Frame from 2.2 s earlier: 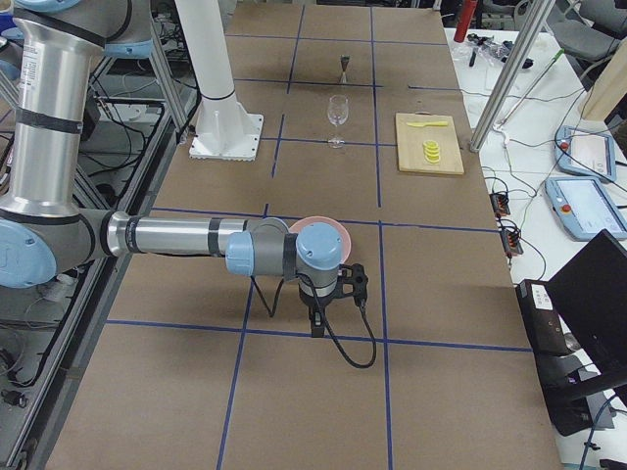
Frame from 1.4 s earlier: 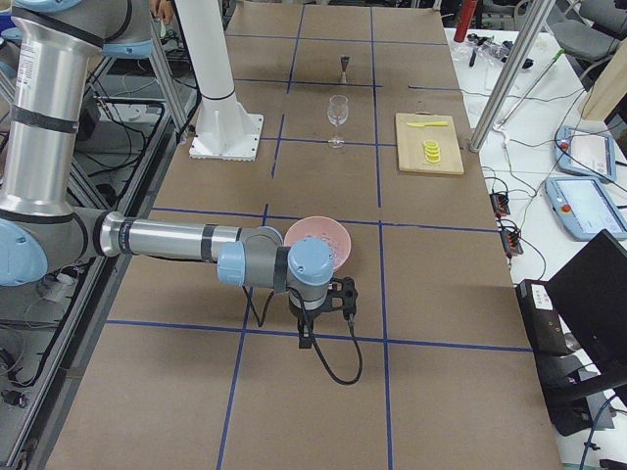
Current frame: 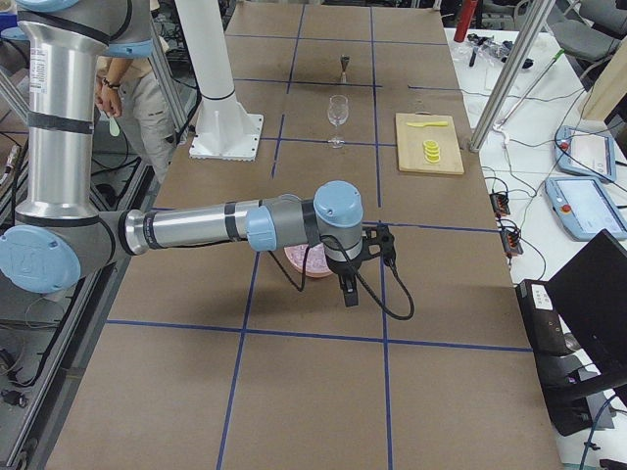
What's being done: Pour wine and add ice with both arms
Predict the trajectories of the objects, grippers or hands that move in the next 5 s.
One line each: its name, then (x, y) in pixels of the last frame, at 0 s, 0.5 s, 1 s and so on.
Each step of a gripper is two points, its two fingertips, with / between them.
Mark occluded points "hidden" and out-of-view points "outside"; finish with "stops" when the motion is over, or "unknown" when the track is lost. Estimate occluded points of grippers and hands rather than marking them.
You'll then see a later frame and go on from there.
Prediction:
robot's left gripper: outside outside (366, 15)/(358, 20) (355, 34)/(351, 42) (348, 44)/(346, 54) (346, 52)/(345, 63) (347, 62)/(345, 73) (347, 65)/(346, 75) (347, 68)/(346, 75) stops

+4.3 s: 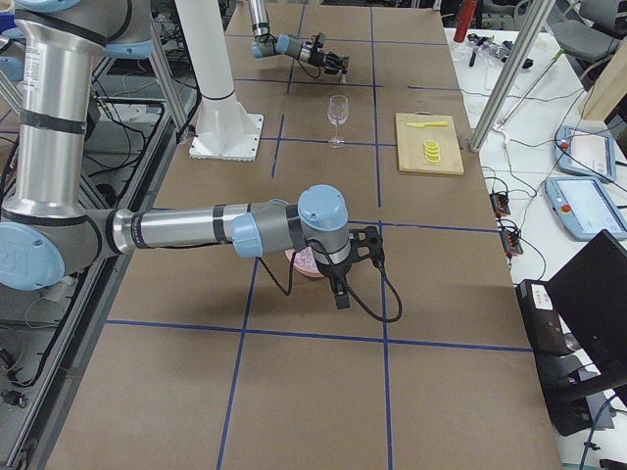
robot's left gripper: (347, 70)/(346, 75) (347, 71)/(346, 76) (346, 72)/(345, 75) (346, 72)/(346, 75) (346, 71)/(346, 73) (347, 67)/(346, 69) (346, 60)/(344, 63) (347, 64)/(345, 67) (349, 74)/(347, 77) (350, 84)/(348, 87) (351, 87)/(348, 91)

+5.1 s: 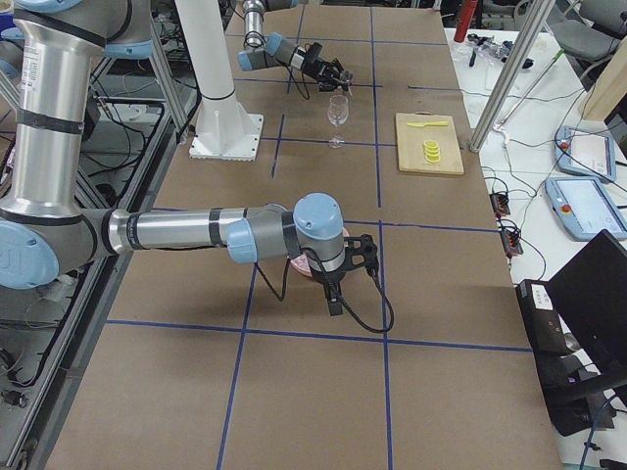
steel jigger: (347, 81) (347, 80) (347, 79) (347, 78) (347, 75) (348, 71) (348, 69) (348, 66) (347, 62) (347, 58) (349, 56)
robot's left gripper: (351, 87)/(348, 91) (350, 87)/(348, 92) (351, 84)/(348, 89) (351, 80)/(349, 85) (352, 76)/(350, 81) (353, 71)/(352, 76) (353, 68)/(351, 72) (351, 65)/(350, 70) (351, 56)/(350, 62) (351, 58)/(349, 64) (349, 65)/(347, 71)

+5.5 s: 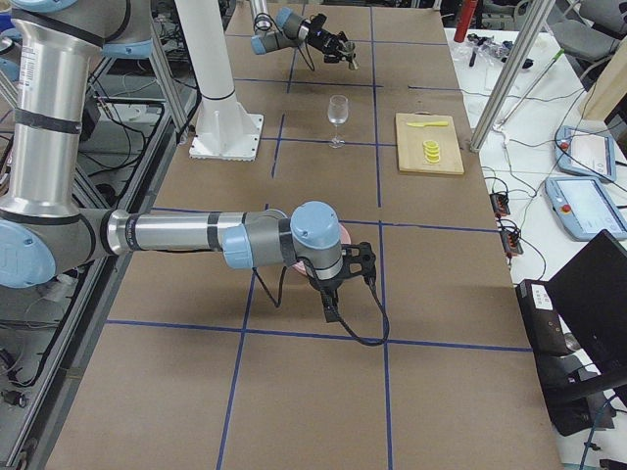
steel jigger: (351, 55) (351, 55) (351, 55) (350, 57) (348, 61) (346, 64) (342, 67) (339, 69) stops
robot's left gripper: (354, 61)/(352, 65) (354, 57)/(351, 61) (352, 59)/(351, 62) (353, 61)/(352, 64) (350, 66)/(350, 68) (344, 71)/(344, 73) (342, 73)/(341, 76) (341, 72)/(340, 77) (341, 64)/(339, 74) (344, 50)/(342, 58) (348, 44)/(344, 53)

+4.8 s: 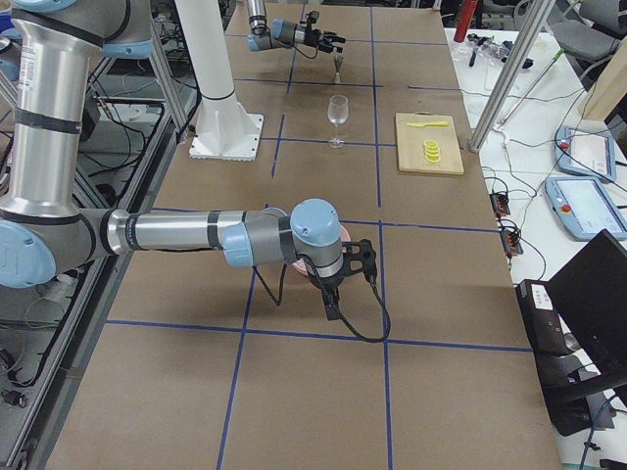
robot's left gripper: (345, 45)/(342, 53) (359, 39)/(352, 50) (381, 16)/(373, 30) outside outside outside/(339, 2) outside outside stops
robot's right gripper: (330, 280)/(335, 314) (330, 280)/(335, 313) (331, 279)/(336, 313) (331, 279)/(336, 313) (331, 277)/(336, 311) (333, 261)/(340, 294) (335, 219)/(345, 247) (323, 215)/(329, 240) (312, 229)/(317, 251) (309, 235)/(313, 254) (312, 236)/(316, 253)

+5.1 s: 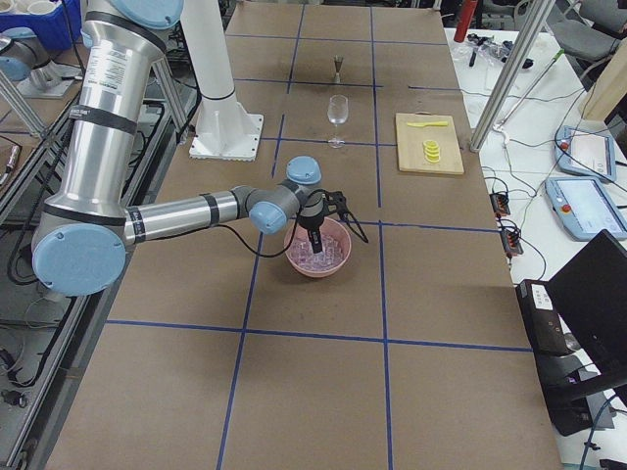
clear ice cube: (317, 253) (318, 249) (321, 232) (331, 180) (339, 134) (338, 111) (337, 103) (338, 110) (338, 116) stops
robot's right gripper: (312, 236)/(317, 253) (314, 241)/(317, 252) (317, 234)/(319, 240) (334, 187)/(335, 192) (337, 135)/(338, 139) (336, 100)/(337, 104) (340, 92)/(340, 96) (339, 94)/(340, 100) (337, 88)/(339, 103) (354, 107)/(359, 124) (365, 182)/(376, 201)

